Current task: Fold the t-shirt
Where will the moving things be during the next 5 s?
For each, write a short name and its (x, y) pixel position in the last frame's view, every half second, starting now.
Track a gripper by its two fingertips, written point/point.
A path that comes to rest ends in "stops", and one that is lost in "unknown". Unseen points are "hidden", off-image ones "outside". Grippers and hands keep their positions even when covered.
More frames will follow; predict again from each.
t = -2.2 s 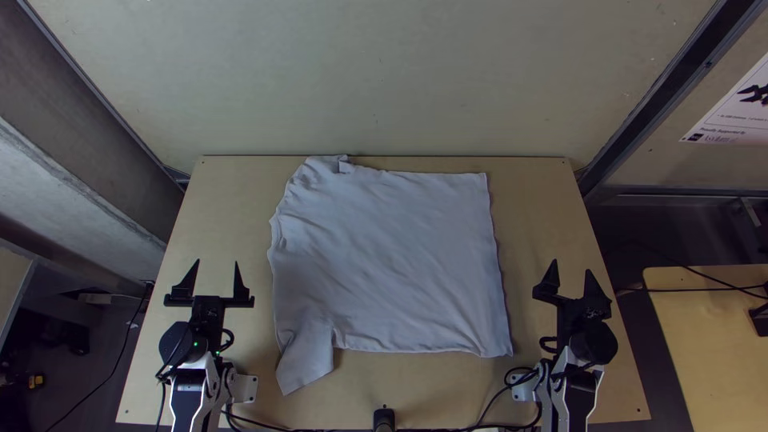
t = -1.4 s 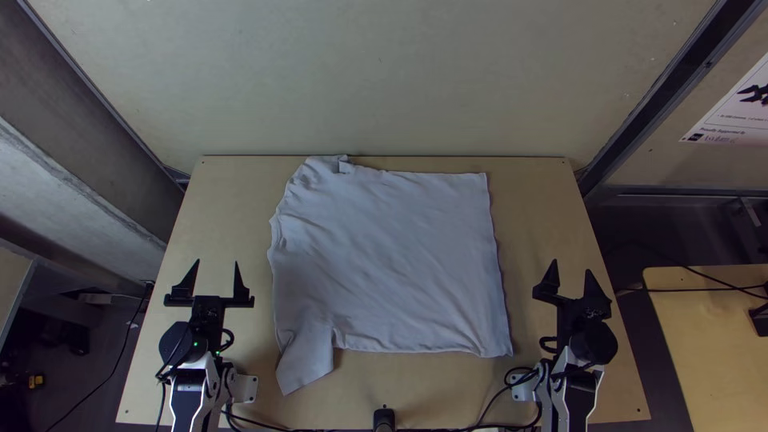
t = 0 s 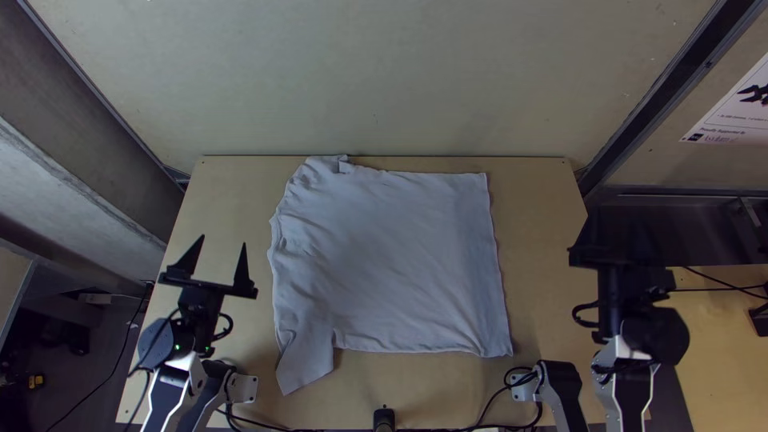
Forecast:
robot's left gripper: (209, 231)/(254, 242) (201, 145)/(251, 158) (234, 102)/(278, 113) (258, 90)/(293, 95) (278, 130)/(308, 135) (282, 156)/(310, 160) (284, 164)/(310, 168) (285, 164)/(312, 167) (285, 166)/(312, 168) stops
robot's right gripper: (592, 203)/(633, 212) (608, 133)/(654, 144) (580, 84)/(623, 94) (541, 82)/(577, 90) (510, 118)/(540, 127) (501, 135)/(530, 145) (502, 142)/(531, 152) (496, 154)/(523, 164) (477, 164)/(503, 173) (472, 171)/(497, 179) (464, 171)/(489, 177)

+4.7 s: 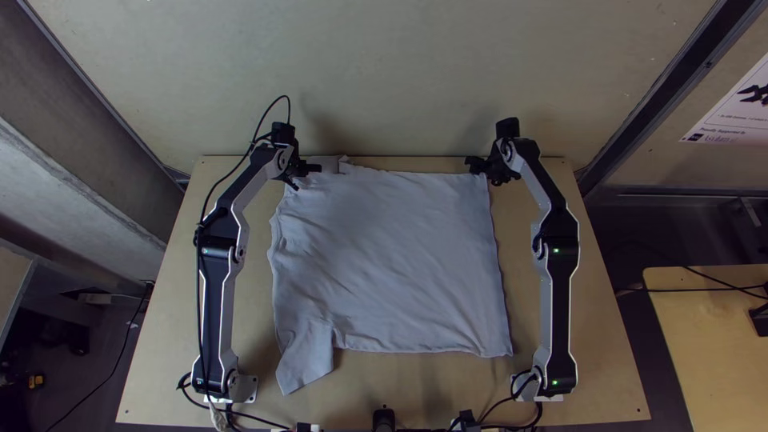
robot's left gripper: (285, 168)/(312, 170) (284, 166)/(311, 166) (289, 145)/(289, 145) (290, 144)/(290, 144) (289, 146)/(289, 146) (285, 160)/(285, 160) (280, 182)/(280, 182) (277, 206)/(277, 206) (266, 230)/(294, 225) (254, 231)/(285, 227) (242, 268)/(276, 268)
robot's right gripper: (468, 170)/(493, 178) (466, 170)/(492, 176) (474, 154)/(500, 161) (479, 145)/(505, 153) (482, 148)/(509, 156) (483, 162)/(511, 169) (482, 178)/(511, 184) (483, 192)/(512, 197) (483, 210)/(512, 215) (507, 196)/(540, 204) (530, 213)/(568, 224)

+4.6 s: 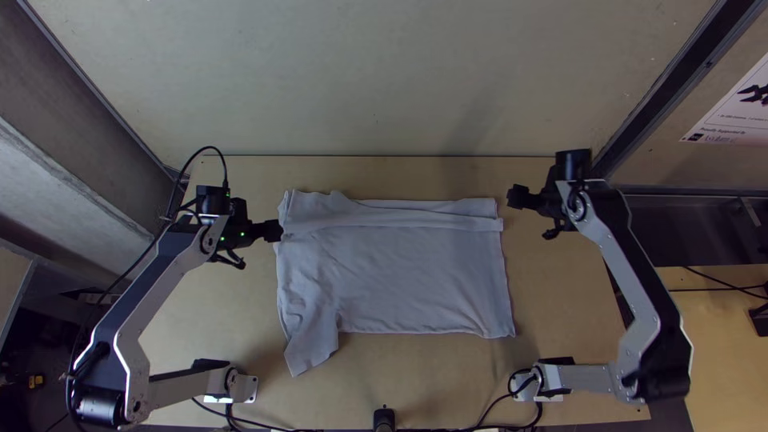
robot's left gripper: (252, 233)/(283, 229) (242, 284)/(276, 285) (250, 325)/(284, 333) (254, 327)/(289, 333) (261, 329)/(294, 339) (271, 329)/(303, 341) (267, 322)/(299, 331) (255, 315)/(287, 321) (254, 314)/(287, 320) (251, 309)/(284, 314) (254, 300)/(254, 300)
robot's right gripper: (512, 196)/(547, 204) (530, 221)/(568, 232) (517, 245)/(555, 255) (515, 249)/(553, 258) (514, 250)/(551, 259) (512, 255)/(549, 264) (495, 300)/(531, 303) (492, 328)/(527, 329) (490, 337)/(525, 338) (487, 328)/(520, 328) (491, 314)/(525, 315)

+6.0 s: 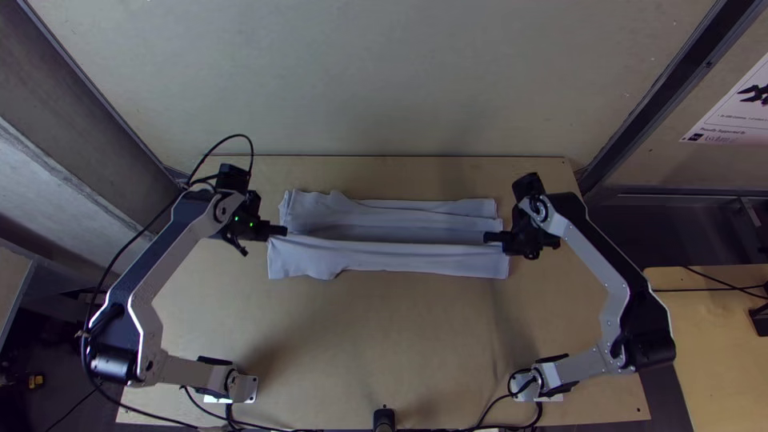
robot's left gripper: (263, 236)/(263, 236) (271, 213)/(271, 213) (281, 198)/(281, 198) (273, 195)/(302, 199) (266, 181)/(294, 177) (256, 209)/(275, 196) (254, 223)/(265, 207) (269, 228)/(276, 210) (299, 230)/(311, 216) (310, 231)/(332, 225) (280, 229)/(305, 223)
robot's right gripper: (490, 251)/(524, 254) (482, 224)/(514, 227) (477, 218)/(508, 220) (479, 217)/(509, 218) (501, 199)/(534, 204) (528, 182)/(565, 190) (517, 186)/(555, 192) (515, 188)/(553, 194) (518, 189)/(556, 195) (518, 198)/(557, 204) (525, 203)/(563, 210)

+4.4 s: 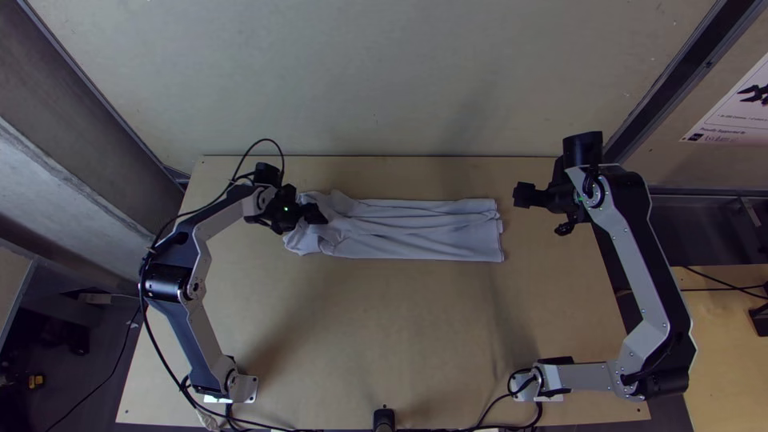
light gray t-shirt: (391, 228) (380, 228) (356, 229) (332, 230) (316, 231) (337, 233) (352, 234) (366, 235) stops
robot's left gripper: (308, 229)/(330, 223) (293, 232)/(317, 225) (226, 218)/(256, 219) (206, 189)/(239, 206) (249, 193)/(277, 217) (297, 197)/(320, 223) (332, 209)/(353, 234) (403, 237)/(432, 249) (410, 236)/(441, 243) (342, 168)/(377, 174) (236, 138)/(278, 143)
robot's right gripper: (518, 197)/(556, 203) (523, 204)/(561, 210) (525, 202)/(562, 211) (526, 206)/(563, 216) (530, 210)/(567, 221) (543, 217)/(580, 229) (543, 229)/(580, 241) (536, 244)/(573, 255) (535, 248)/(570, 259) (557, 192)/(599, 200) (595, 147)/(652, 148)

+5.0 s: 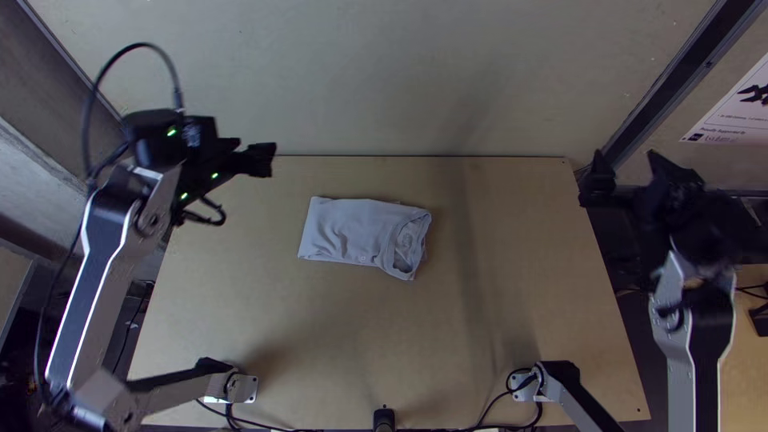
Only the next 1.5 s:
robot's left gripper: (236, 138)/(278, 143) (152, 169)/(202, 170) (147, 229)/(198, 227) (185, 257)/(226, 252)
robot's right gripper: (595, 147)/(652, 148) (631, 213)/(696, 214) (582, 252)/(635, 252) (529, 254)/(568, 254)

